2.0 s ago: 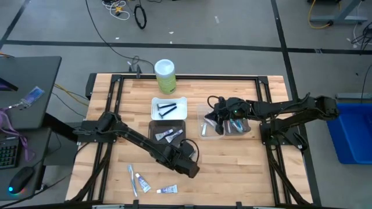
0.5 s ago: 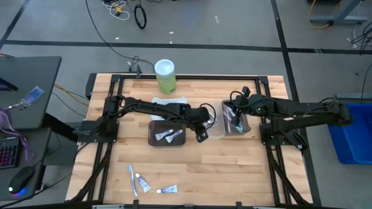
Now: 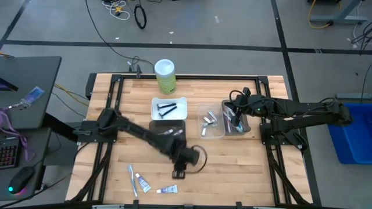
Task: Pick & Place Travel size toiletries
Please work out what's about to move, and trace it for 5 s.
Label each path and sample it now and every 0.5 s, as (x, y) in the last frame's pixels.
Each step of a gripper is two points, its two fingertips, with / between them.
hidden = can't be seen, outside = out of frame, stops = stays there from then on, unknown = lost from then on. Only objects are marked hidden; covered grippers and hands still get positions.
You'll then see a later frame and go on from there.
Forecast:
small toothpaste tube: (168, 189) hidden (168, 189) hidden hidden hidden hidden hidden hidden (161, 130) (161, 130)
robot's left gripper: (185, 160)/(185, 166) (165, 182)/(165, 187) (163, 185)/(163, 193) (163, 182)/(163, 185) (171, 163)/(171, 166) (166, 134)/(166, 137) (154, 130)/(155, 136) (151, 143)/(153, 149) (145, 165)/(150, 169) (131, 180)/(139, 182) (128, 181)/(137, 182)

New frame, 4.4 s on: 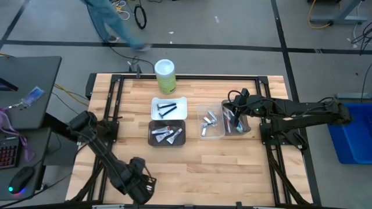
blue and white toothbrush: hidden hidden hidden hidden (155, 141) (178, 131) (187, 125) (189, 122) stops
robot's left gripper: (135, 179)/(143, 181) (125, 183)/(134, 183) (131, 179)/(136, 180) (134, 170)/(135, 170) (158, 139)/(159, 140) (179, 127)/(180, 129) (188, 121)/(189, 123) (192, 119)/(193, 121) stops
robot's right gripper: (223, 105)/(224, 105) (221, 103)/(222, 103) (221, 101)/(221, 101) (220, 105)/(220, 105) (212, 115)/(212, 115) (200, 121)/(199, 121) (199, 125)/(198, 122) (191, 131)/(190, 125) (189, 129)/(188, 124) (188, 128)/(188, 122) (188, 126)/(188, 124)

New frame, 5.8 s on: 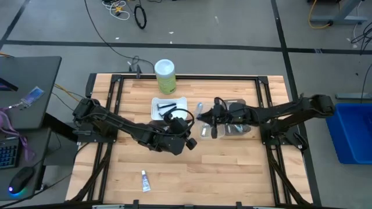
blue and white toothbrush: (196, 117) (224, 109) (232, 116) stops
small toothpaste tube: (145, 182) (145, 182) (145, 182) (145, 182) (145, 182) (145, 182) (145, 182) (145, 182) (143, 182) (146, 176) (158, 161)
robot's left gripper: (192, 120)/(194, 122) (192, 120)/(194, 122) (193, 121)/(195, 123) (193, 121)/(195, 123) (193, 121)/(195, 123) (194, 137)/(196, 139) (164, 158)/(166, 160) (141, 171)/(148, 173) (139, 176)/(147, 177) (145, 172)/(148, 173) (171, 148)/(173, 149)
robot's right gripper: (195, 119)/(196, 118) (221, 111)/(221, 111) (238, 120)/(239, 119) (232, 119)/(233, 118) (212, 106)/(213, 104) stops

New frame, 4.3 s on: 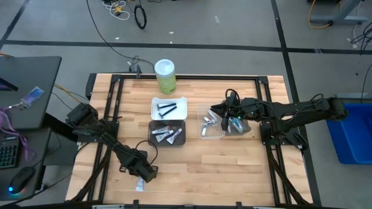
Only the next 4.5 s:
small toothpaste tube: (141, 182) (153, 167) (165, 152) (178, 137) stops
robot's left gripper: (140, 174)/(144, 175) (162, 161)/(165, 162) (173, 128)/(176, 131) (171, 125)/(173, 129) (168, 110)/(170, 115) (154, 106)/(154, 111) (144, 111)/(144, 114) (144, 113)/(144, 115) stops
robot's right gripper: (210, 109)/(211, 107) (210, 109)/(211, 107) (210, 108)/(211, 106) (210, 109)/(211, 107) (219, 113)/(219, 110) (250, 124)/(249, 121) (252, 128)/(251, 126) (242, 133)/(241, 130) (237, 135)/(236, 133) (236, 136)/(235, 134)

